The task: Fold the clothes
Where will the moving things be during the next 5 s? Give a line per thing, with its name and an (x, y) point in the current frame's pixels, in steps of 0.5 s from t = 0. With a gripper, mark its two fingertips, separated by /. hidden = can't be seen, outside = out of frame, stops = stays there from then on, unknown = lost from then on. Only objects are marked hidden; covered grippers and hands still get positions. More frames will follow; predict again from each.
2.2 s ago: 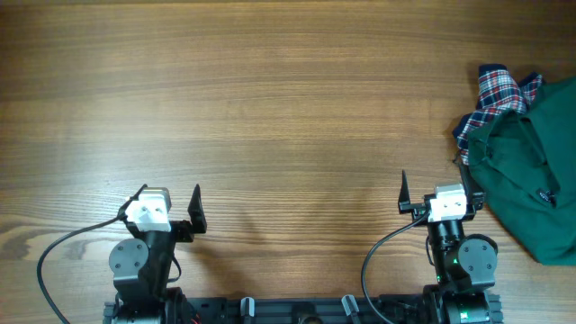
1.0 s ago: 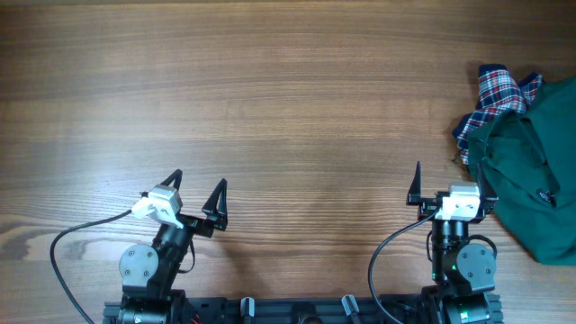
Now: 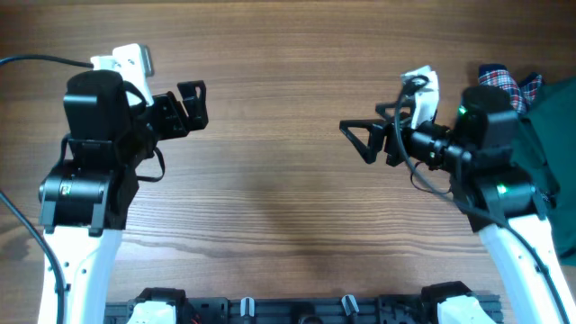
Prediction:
green shorts: (543, 169) (543, 169) (543, 169) (529, 159) (516, 149) (445, 113) (360, 130) (315, 144) stops
robot's left gripper: (151, 94)/(201, 85) (158, 124)/(205, 112) (163, 126)/(210, 113) (163, 123)/(210, 110) (163, 117)/(209, 105) (163, 117)/(209, 104) (164, 113)/(210, 100) (150, 123)/(199, 109) (229, 161)/(270, 156) (212, 150)/(241, 145) (228, 156)/(245, 155)
robot's right gripper: (343, 125)/(376, 111) (461, 84)/(507, 112) (534, 98)/(567, 133) (521, 117)/(546, 137) outside outside (411, 27)/(411, 26) (287, 36)/(324, 32) (344, 55)/(385, 55) (346, 60)/(386, 59) (348, 66)/(386, 66)

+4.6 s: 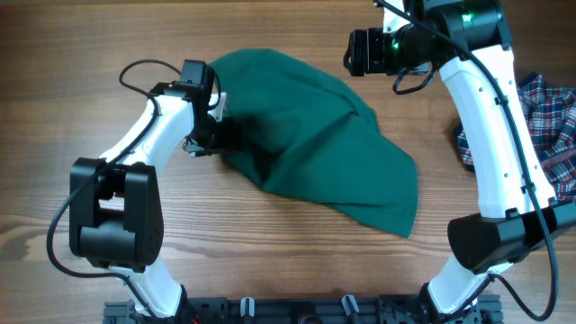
green shorts: (315, 144) (317, 144) (290, 153) (270, 160) (257, 164) (257, 164) (258, 164) (258, 165) (258, 165) (258, 165) (273, 148)
robot's left gripper: (215, 151)/(243, 148) (232, 156)/(243, 155) (171, 172)/(171, 172) (127, 189)/(127, 189) (126, 188)/(126, 188) (126, 187)/(126, 187) (122, 191)/(130, 184) (133, 159)/(137, 156) (199, 143)/(202, 142) stops
robot's right gripper: (346, 61)/(386, 61) (348, 66)/(386, 66) (352, 66)/(390, 65) (344, 91)/(381, 91) (333, 99)/(354, 104) (341, 107)/(342, 108) (374, 38)/(399, 41) (339, 88)/(341, 89) (366, 51)/(387, 54) (332, 89)/(338, 90) (359, 23)/(359, 23)

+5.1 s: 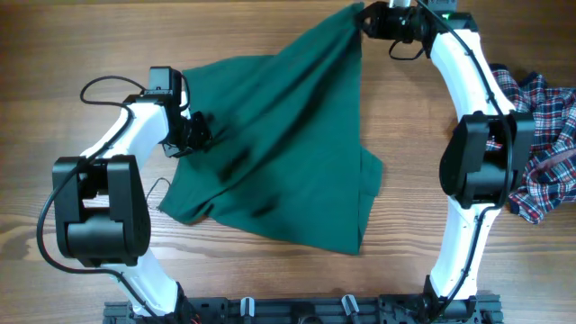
robot's left gripper: (201, 145)/(203, 144) (181, 151)/(189, 147) (151, 176)/(182, 161) (153, 176)/(184, 161) (153, 176)/(184, 161) (179, 214)/(202, 202) (191, 233)/(214, 217) (186, 241)/(209, 221) (194, 232)/(196, 229) (180, 236)/(204, 205) (184, 210)/(184, 210)
robot's right gripper: (354, 20)/(362, 22) (356, 89)/(382, 92) (381, 135)/(422, 136) (333, 213)/(363, 214) (338, 214)/(340, 213) (343, 202)/(343, 202) (350, 230)/(351, 230) (352, 209)/(352, 209) (352, 204)/(353, 204) (359, 192)/(359, 191) (360, 192)/(360, 192)

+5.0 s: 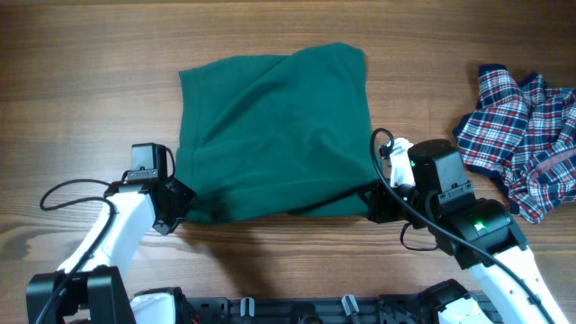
green shorts: (275, 136) (268, 138) (286, 96) (303, 54) (295, 53) (268, 79) (266, 117) (264, 147) stops
robot's left gripper: (184, 210)/(184, 210) (131, 123)/(131, 123) (121, 88)/(121, 87) outside outside (92, 42)/(92, 42) (113, 65)/(114, 65) (172, 32)/(190, 21) (143, 95)/(156, 88) (72, 91)/(97, 74) (73, 93)/(97, 76)
robot's right gripper: (360, 192)/(360, 192) (364, 191)/(365, 191) (378, 104)/(378, 104) outside (395, 6)/(396, 6) (458, 44)/(459, 44) (404, 66)/(405, 66) (343, 40)/(369, 39) (303, 123)/(329, 115) (229, 234)/(252, 207) (235, 253)/(255, 226)

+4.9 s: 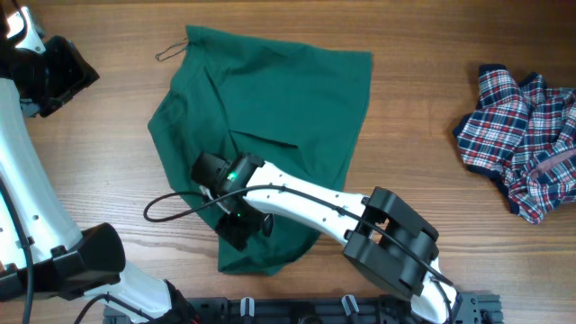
robot's left gripper: (73, 93)/(97, 76) (63, 90)/(92, 70) (21, 85)/(65, 60) (22, 85)/(67, 59) (28, 84)/(73, 58) (28, 84)/(73, 58) (30, 84)/(74, 59) (34, 83)/(78, 59) stops
robot's right gripper: (236, 245)/(257, 220) (249, 247)/(253, 239) (226, 250)/(243, 225) (239, 237)/(240, 235) (227, 263)/(240, 230) (246, 243)/(246, 243) (203, 236)/(224, 211) (220, 237)/(242, 222) (248, 229)/(248, 229) (260, 226)/(269, 215) (231, 280)/(250, 254)

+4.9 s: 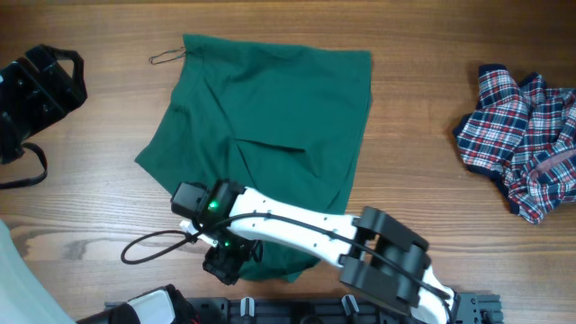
green shorts: (264, 149) (264, 149) (264, 149) (264, 149) (264, 149) (264, 148) (265, 147) (265, 147) (261, 149) (248, 155) (250, 153)
robot's left gripper: (34, 82)/(78, 57) (49, 100)/(89, 76) (156, 142)/(184, 132) (229, 249)/(249, 238) (231, 246)/(251, 239) (274, 229)/(274, 229) (294, 187)/(297, 186) (262, 168)/(279, 160) (170, 156)/(170, 156) (147, 196)/(147, 196) (157, 193)/(157, 193)
robot's right gripper: (227, 280)/(244, 252) (255, 245)/(255, 245) (336, 122)/(362, 123) (375, 100)/(409, 107) (375, 101)/(409, 106) (375, 107)/(408, 111) (375, 116)/(409, 118) (371, 120)/(409, 121) (375, 120)/(379, 120) (367, 104)/(369, 104) (320, 117)/(320, 117)

